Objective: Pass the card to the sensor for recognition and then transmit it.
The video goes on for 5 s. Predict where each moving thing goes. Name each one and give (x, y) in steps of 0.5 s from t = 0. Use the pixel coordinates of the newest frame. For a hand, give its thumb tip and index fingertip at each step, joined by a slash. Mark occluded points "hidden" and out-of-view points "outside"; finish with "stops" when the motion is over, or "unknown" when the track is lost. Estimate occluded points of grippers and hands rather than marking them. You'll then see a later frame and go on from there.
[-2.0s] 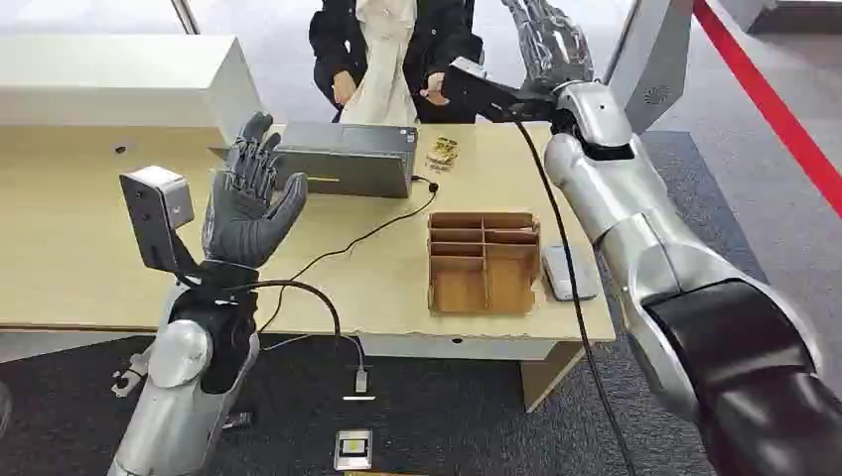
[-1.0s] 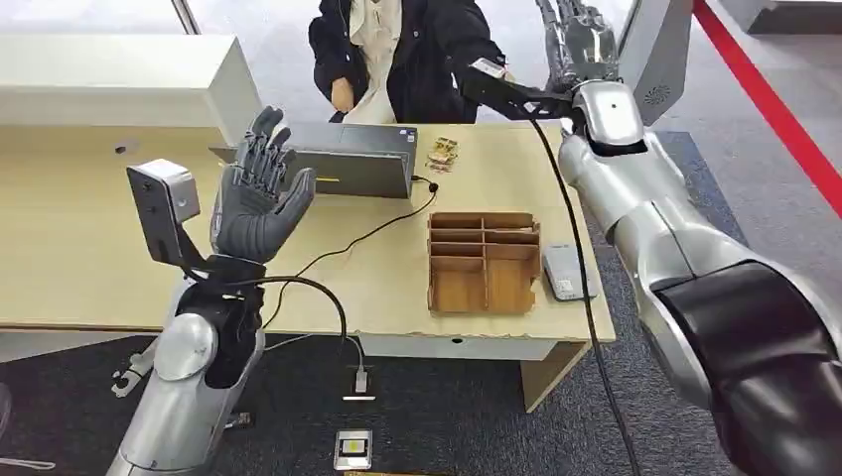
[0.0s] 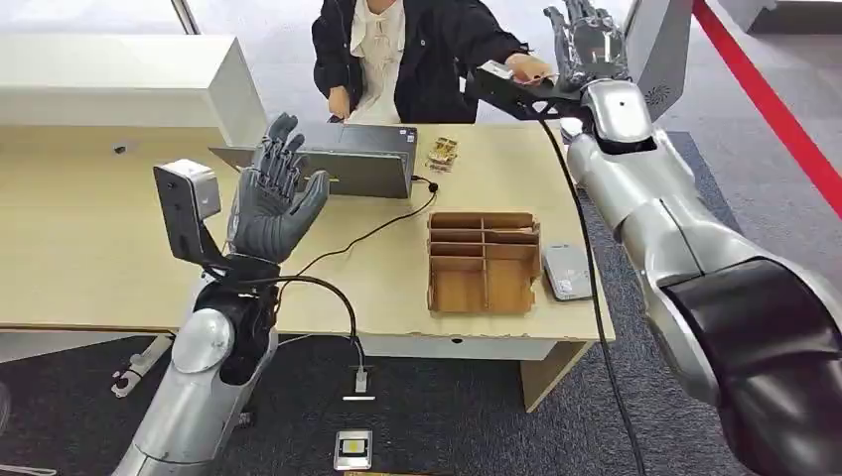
white card: (543, 82) (549, 80) hidden hidden hidden (600, 210) (589, 228) (578, 247) (570, 254) (564, 254) hidden
left robot hand: (324, 174)/(300, 137) (325, 176)/(301, 139) (320, 178)/(293, 145) (307, 183)/(280, 150) (294, 188)/(266, 156) (282, 193)/(253, 162) (280, 194)/(252, 162) (279, 195)/(251, 163) (279, 199)/(252, 165) (279, 203)/(253, 167) (282, 199)/(255, 159)
right robot hand: (539, 89)/(547, 11) (551, 87)/(546, 58) (549, 76)/(542, 55) (564, 124)/(558, 105) (578, 172)/(575, 154) (593, 220)/(591, 204) (586, 239)/(585, 224) (578, 259)/(580, 244) (571, 267)/(574, 254) (563, 254)/(565, 242) (546, 189)/(542, 174)
human hand on the right: (533, 78)/(551, 75) (533, 71)/(550, 68) (542, 67)/(555, 64) (539, 74)/(546, 76) (535, 81)/(538, 88) (531, 88)/(529, 100) (512, 51)/(516, 58) (492, 15)/(503, 17) outside outside outside

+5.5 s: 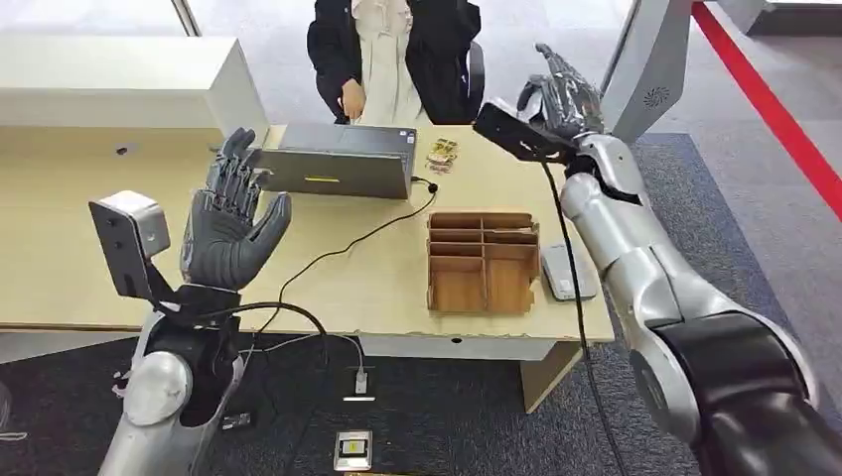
white card: hidden hidden hidden hidden (480, 55) (456, 114) (454, 140) (460, 142) (463, 145) (459, 150) (455, 155)
left robot hand: (286, 195)/(257, 151) (298, 191)/(270, 150) (310, 188)/(284, 148) (322, 184)/(297, 146) (331, 182)/(306, 145) (322, 187)/(297, 155) (303, 195)/(277, 163) (291, 202)/(265, 167) stops
right robot hand: (530, 124)/(520, 107) (521, 100)/(513, 82) (512, 77)/(507, 57) (507, 66)/(507, 30) (504, 77)/(514, 8) (487, 98)/(507, 13) (472, 158)/(491, 76) (465, 202)/(479, 129) (460, 218)/(474, 150) (458, 221)/(467, 156) (455, 223)/(460, 162)
human hand on the right: outside outside outside (483, 37)/(499, 39) (477, 52)/(492, 56) (460, 106)/(469, 112) (456, 129)/(464, 137) (458, 131)/(468, 138) (458, 133)/(470, 138) (446, 133)/(465, 141) (434, 134)/(461, 144)

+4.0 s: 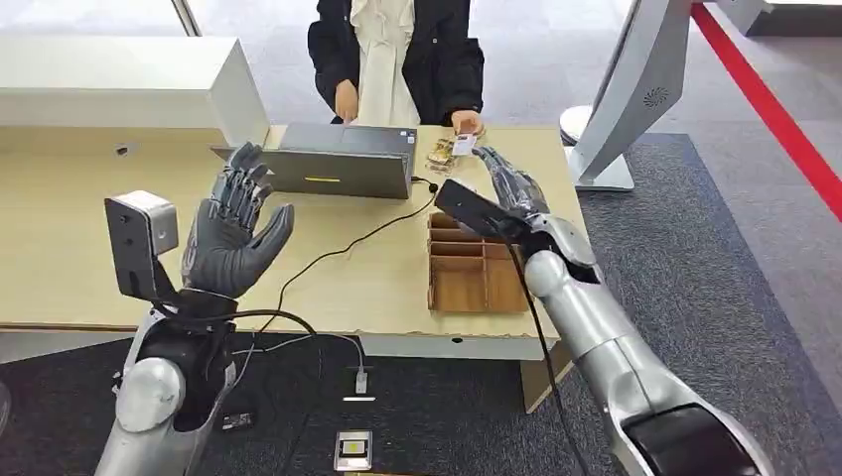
left robot hand: (288, 206)/(263, 168) (288, 205)/(262, 166) (288, 204)/(261, 164) (286, 202)/(258, 162) (284, 200)/(256, 161) (283, 199)/(254, 160) (284, 200)/(256, 161) (284, 203)/(257, 163) (279, 205)/(252, 169) stops
right robot hand: (460, 218)/(474, 150) (458, 221)/(467, 156) (455, 223)/(460, 162) (460, 227)/(466, 165) (468, 231)/(476, 167) (475, 235)/(484, 170) (482, 241)/(492, 178) (487, 240)/(497, 180) (492, 236)/(503, 184) (491, 233)/(501, 205) (494, 234)/(498, 222)
human hand on the right: (458, 133)/(470, 138) (446, 133)/(465, 141) (434, 134)/(461, 144) (436, 134)/(459, 145) (442, 134)/(458, 146) stops

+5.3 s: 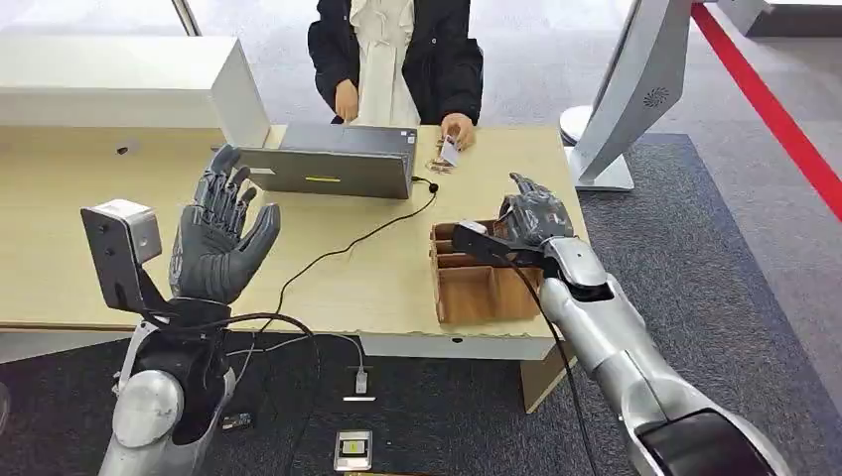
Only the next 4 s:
yellow patterned card: hidden (508, 201) (547, 93) (542, 73) (539, 60) hidden hidden (444, 157) (443, 158)
left robot hand: (274, 205)/(246, 168) (275, 200)/(245, 160) (284, 189)/(255, 149) (305, 191)/(279, 149) (319, 193)/(296, 151) (322, 195)/(299, 156) (313, 199)/(289, 164) (293, 212)/(267, 177) (278, 222)/(250, 187)
right robot hand: (496, 233)/(499, 224) (509, 213)/(505, 187) (550, 108)/(546, 74) (547, 90)/(542, 63) (538, 87)/(536, 65) (524, 107)/(534, 66) (507, 108)/(535, 32) (490, 114)/(534, 31) (497, 218)/(539, 154)
human hand on the right: (445, 134)/(457, 145) (442, 134)/(455, 143) (445, 117)/(476, 137) (500, 79)/(518, 121) (528, 72)/(534, 117) (507, 104)/(513, 123) (474, 121)/(490, 124) (433, 127)/(451, 133) (378, 122)/(385, 134)

